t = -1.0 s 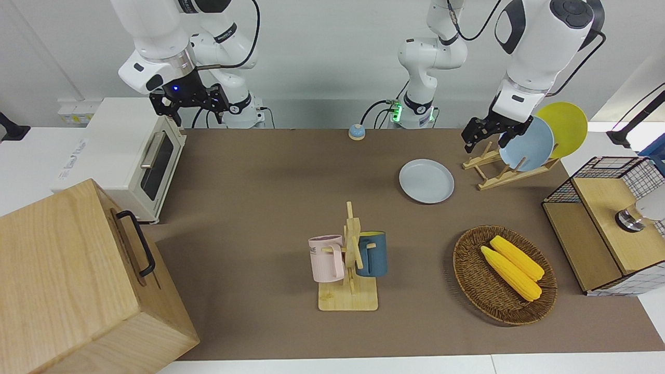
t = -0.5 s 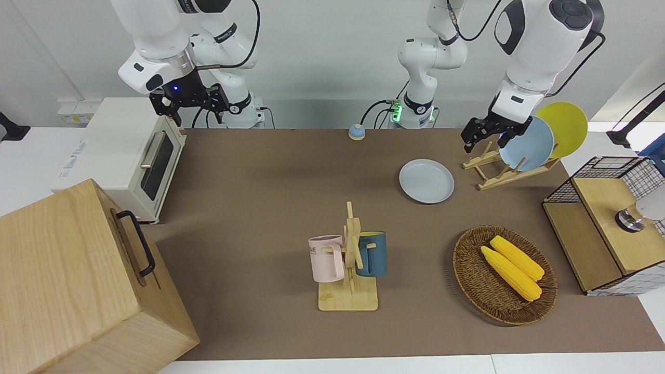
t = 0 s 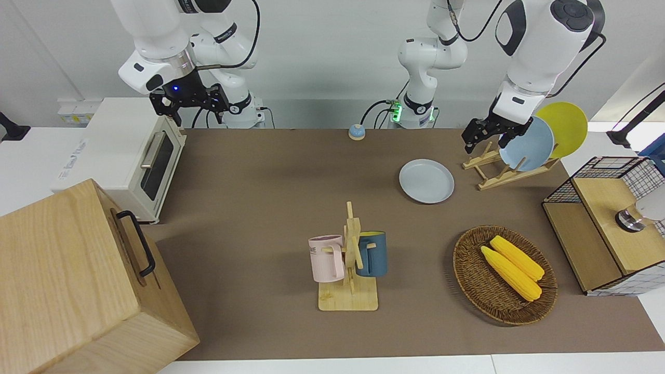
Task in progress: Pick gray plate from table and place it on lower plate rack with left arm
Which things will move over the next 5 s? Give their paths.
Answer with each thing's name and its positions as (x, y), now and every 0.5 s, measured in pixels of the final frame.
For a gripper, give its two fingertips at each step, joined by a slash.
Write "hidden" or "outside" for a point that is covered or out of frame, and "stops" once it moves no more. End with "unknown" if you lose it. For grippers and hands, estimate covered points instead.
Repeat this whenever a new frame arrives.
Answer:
gray plate: (426, 181) (426, 181) (426, 181) (426, 181) (426, 181) (426, 181) (426, 181) (427, 182) (428, 183) (435, 172) (453, 161)
right gripper: (468, 152)/(501, 146) (465, 155)/(497, 150) (462, 161)/(493, 155) (458, 165)/(485, 159) (451, 171)/(474, 165) (443, 171)/(464, 168) (439, 178)/(455, 173) (444, 177)/(449, 176) (447, 177)/(451, 176) (455, 164)/(460, 164) (474, 149)/(478, 149)

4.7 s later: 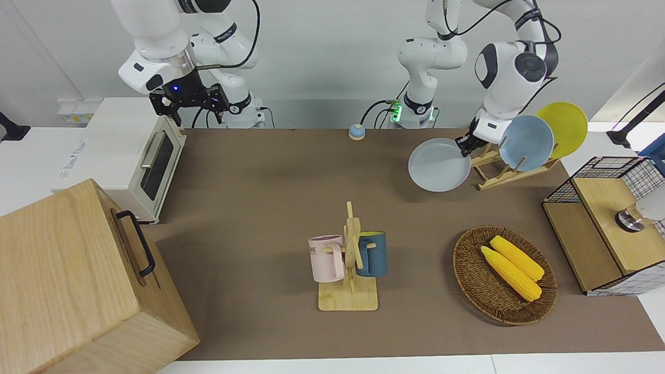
gray plate: (439, 164) (465, 157) (490, 151) (514, 145) (510, 149) (502, 152) (499, 154) stops
right gripper: (461, 155)/(465, 155) (485, 145)/(489, 145) (508, 134)/(512, 134) (529, 125)/(534, 125) (522, 129)/(526, 129) (511, 133)/(515, 133) (506, 135)/(510, 135) (503, 134)/(510, 133) (500, 132)/(510, 131) (492, 133)/(509, 131) (483, 135)/(506, 132)

